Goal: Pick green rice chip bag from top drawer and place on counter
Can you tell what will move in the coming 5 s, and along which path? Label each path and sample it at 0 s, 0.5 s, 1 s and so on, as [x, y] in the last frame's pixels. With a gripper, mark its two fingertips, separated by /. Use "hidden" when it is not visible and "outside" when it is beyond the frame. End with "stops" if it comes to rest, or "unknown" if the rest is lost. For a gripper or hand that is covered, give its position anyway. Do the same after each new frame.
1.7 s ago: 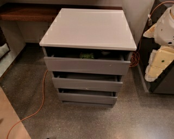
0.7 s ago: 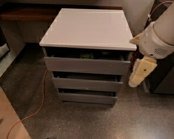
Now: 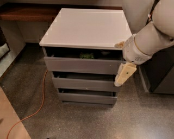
green rice chip bag: [87, 53] [87, 53] [87, 53] [87, 53] [87, 53] [87, 53] [87, 53] [87, 53] [87, 53] [87, 56] [87, 60]
gray drawer: [87, 58] [87, 58] [87, 58] [87, 58] [87, 58] [87, 58] [87, 58] [87, 58] [87, 58] [87, 62] [86, 66]
robot gripper: [115, 46]/[117, 85] [109, 50]/[112, 87] [106, 52]/[109, 87] [104, 54]/[107, 86] [102, 56]/[104, 84] [100, 55]/[102, 81] [98, 55]/[100, 80] [96, 56]/[98, 78] [94, 58]/[95, 76] [93, 63]/[94, 77] [93, 68]/[94, 78]

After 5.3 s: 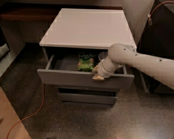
green rice chip bag: [86, 62] [86, 65] [86, 68] [86, 69] [86, 71] stops
gray drawer: [86, 68] [86, 72] [85, 74] [85, 75] [85, 77] stops
white bowl: [107, 58] [107, 62] [107, 64] [107, 65] [107, 67] stops
robot gripper: [93, 71]/[93, 78] [92, 76]/[93, 83] [92, 80]/[92, 87] [92, 81]/[92, 88] [91, 84]/[92, 90] [91, 85]/[92, 90] [91, 84]/[91, 88] [87, 68]/[93, 90] [81, 59]/[96, 89] [75, 61]/[98, 84] [71, 64]/[99, 79]

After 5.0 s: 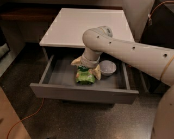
green rice chip bag: [86, 72] [86, 72] [86, 72] [85, 72] [83, 71] [81, 70] [77, 65] [76, 60] [75, 50] [76, 42] [77, 33]
robot gripper: [71, 64]/[99, 79] [72, 69]/[99, 81] [72, 71]/[97, 81] [71, 71]/[95, 81] [72, 71]/[91, 79] [73, 70]/[86, 76] [70, 64]/[82, 72] [69, 56]/[81, 68] [68, 45]/[80, 59] [70, 35]/[80, 50] [71, 25]/[81, 39]

